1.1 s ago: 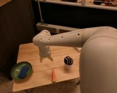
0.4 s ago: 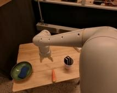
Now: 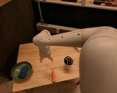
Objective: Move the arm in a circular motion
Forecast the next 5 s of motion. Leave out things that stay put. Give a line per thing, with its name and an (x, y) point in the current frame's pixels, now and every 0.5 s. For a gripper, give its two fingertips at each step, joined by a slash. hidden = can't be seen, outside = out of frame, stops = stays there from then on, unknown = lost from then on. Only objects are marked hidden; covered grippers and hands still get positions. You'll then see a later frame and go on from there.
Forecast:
robot's right gripper: (41, 61)/(52, 60) (41, 61)/(52, 60) (41, 61)/(52, 60) (37, 59)/(48, 56) (38, 49)/(48, 47) (50, 43)/(59, 42) (61, 45)/(71, 45) (59, 54)/(70, 54) (45, 60)/(57, 59) (37, 56)/(47, 53) (42, 48)/(52, 45)

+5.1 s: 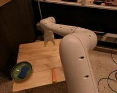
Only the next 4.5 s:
robot's right gripper: (45, 46)/(54, 44) (57, 42)/(66, 41) (67, 45)/(77, 45) (62, 54)/(73, 54) (47, 56)/(58, 55) (38, 51)/(49, 49) (42, 43)/(51, 41) (50, 42)/(59, 41) (59, 47)/(69, 47) (57, 58)/(68, 58)

